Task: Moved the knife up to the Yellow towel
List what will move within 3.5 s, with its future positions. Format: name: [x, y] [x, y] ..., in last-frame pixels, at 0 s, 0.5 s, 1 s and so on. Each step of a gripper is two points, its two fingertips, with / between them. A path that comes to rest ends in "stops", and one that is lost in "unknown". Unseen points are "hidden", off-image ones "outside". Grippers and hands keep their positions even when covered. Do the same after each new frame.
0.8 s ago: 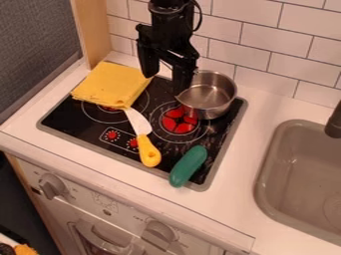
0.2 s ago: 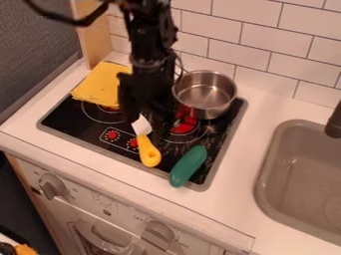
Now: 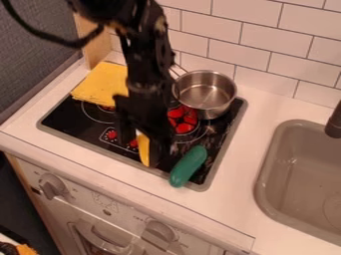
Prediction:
toy knife with yellow handle: [143, 137] [146, 136] [145, 139] [146, 143] [147, 144] [147, 144] [148, 140] [134, 87]
black robot gripper: [124, 145]/[156, 166] [134, 138]/[168, 154] [138, 142]/[161, 154] [131, 149]/[162, 165] [127, 147]/[162, 167] [128, 151]/[154, 167] [131, 152]/[148, 163] [114, 97]/[130, 106]

